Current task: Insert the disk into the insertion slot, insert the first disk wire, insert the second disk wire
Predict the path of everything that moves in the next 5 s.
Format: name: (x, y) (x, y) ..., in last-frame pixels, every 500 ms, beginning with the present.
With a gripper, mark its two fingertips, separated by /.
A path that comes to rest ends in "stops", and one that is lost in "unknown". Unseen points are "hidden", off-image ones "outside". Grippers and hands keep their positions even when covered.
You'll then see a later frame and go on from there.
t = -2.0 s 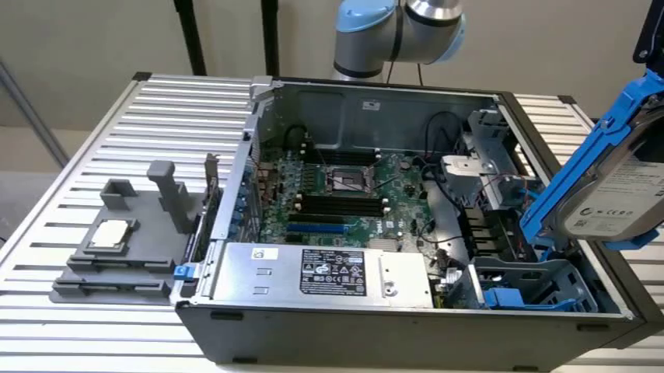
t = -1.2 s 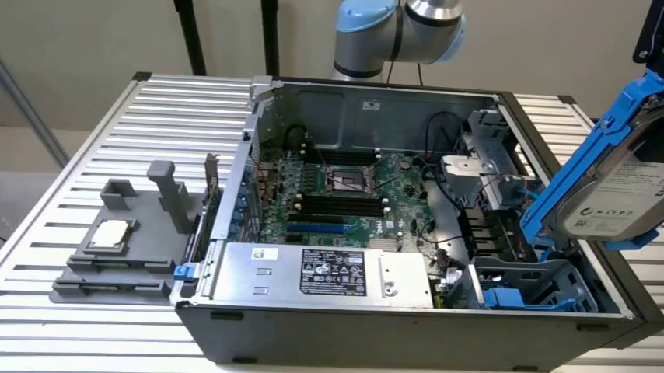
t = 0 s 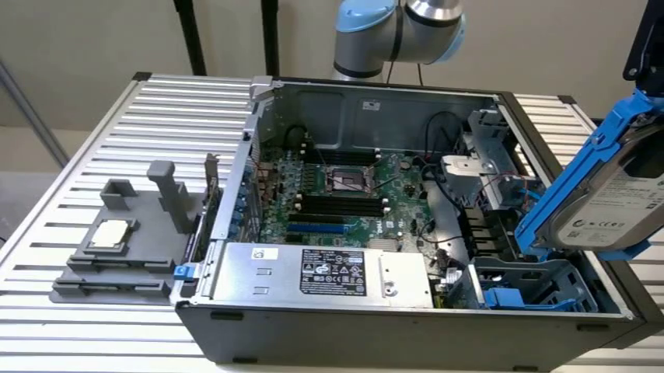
hard disk in blue caddy: (629, 186) (627, 189) (620, 196) (609, 205) (602, 211) (595, 216) (588, 222) (581, 226) stops
gripper: (622, 146)/(641, 167) (622, 146)/(640, 167) (621, 156)/(639, 178) (609, 169)/(626, 191) (596, 175)/(612, 197) (582, 185)/(597, 208) (575, 191)/(589, 213) (569, 194)/(583, 216) stops

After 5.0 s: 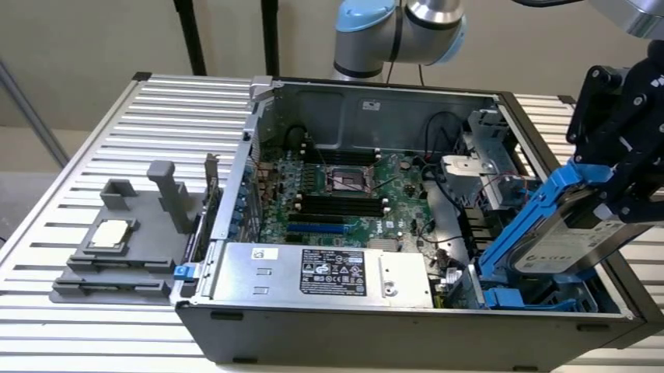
hard disk in blue caddy: (579, 228) (579, 230) (578, 233) (577, 234) (575, 236) (573, 238) (571, 239) (569, 239) (567, 239) (564, 241) (559, 247)
gripper: (567, 196)/(580, 218) (567, 198)/(580, 220) (567, 200)/(580, 223) (566, 203)/(579, 225) (565, 205)/(577, 228) (563, 208)/(575, 230) (561, 209)/(573, 231) (558, 210)/(570, 232) (556, 208)/(567, 230) stops

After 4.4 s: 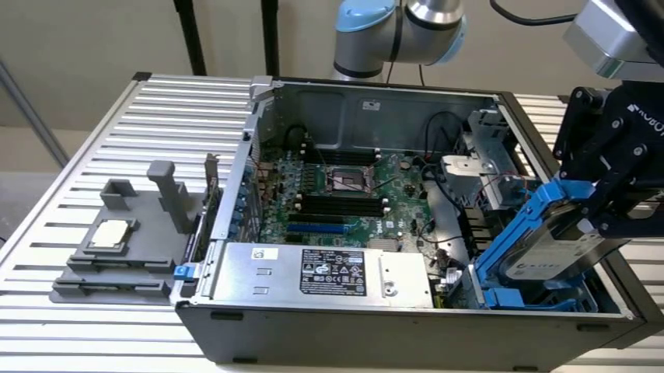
hard disk in blue caddy: (565, 239) (560, 246) (554, 253) (550, 258) (549, 258) (548, 258) (547, 258) (545, 258) (543, 257) stops
gripper: (554, 208)/(566, 230) (552, 206)/(566, 234) (550, 206)/(566, 235) (548, 210)/(562, 239) (543, 216)/(557, 244) (543, 221)/(553, 243) (544, 221)/(554, 242) (540, 221)/(551, 242) (536, 220)/(547, 241) (534, 218)/(544, 239) (532, 215)/(543, 237)

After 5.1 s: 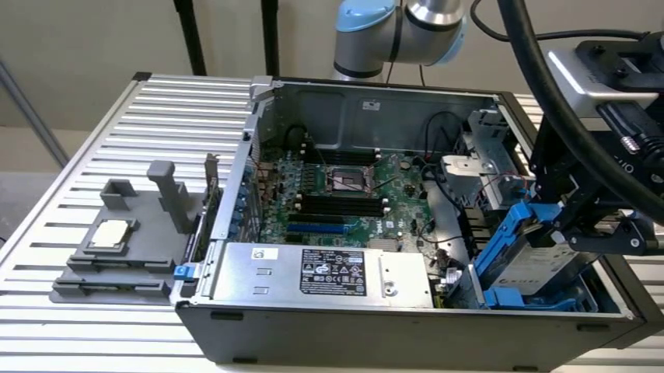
hard disk in blue caddy: (539, 256) (533, 265) (526, 275) (520, 284) (516, 290) stops
gripper: (532, 215)/(543, 237) (532, 215)/(543, 236) (532, 214)/(543, 238) (531, 211)/(545, 240) (535, 211)/(549, 240) (535, 211)/(549, 240) (535, 211)/(549, 240) (535, 211)/(549, 240) (541, 210)/(555, 238) (556, 209)/(571, 237) (563, 210)/(577, 237)

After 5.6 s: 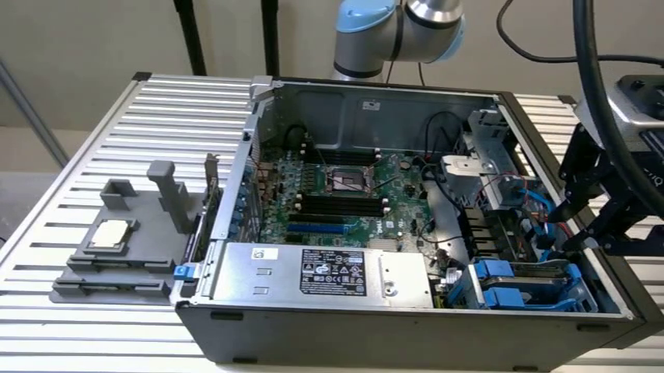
gripper: (560, 216)/(574, 243) (554, 223)/(568, 249) (544, 219)/(561, 249) (540, 216)/(560, 253) (545, 226)/(566, 264) (553, 242)/(575, 283) (558, 246)/(580, 287) (558, 241)/(579, 282) (559, 240)/(579, 279) (563, 247)/(576, 273) (563, 247)/(576, 272)

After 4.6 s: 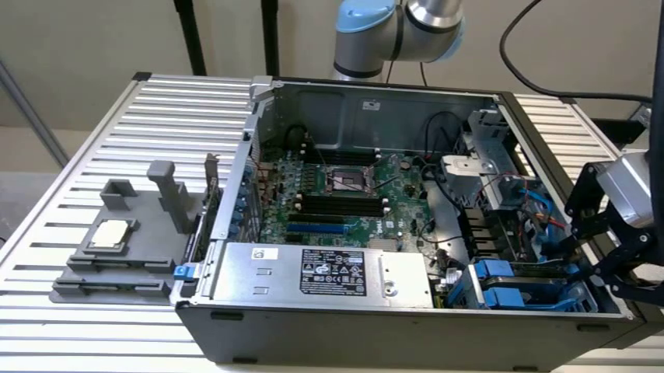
gripper: (563, 247)/(577, 274) (563, 247)/(576, 271) (564, 251)/(573, 266) (565, 254)/(570, 263) (566, 255)/(569, 262) (568, 252)/(571, 258) (563, 249)/(566, 255) (551, 248)/(554, 254) (542, 249)/(545, 255) stops

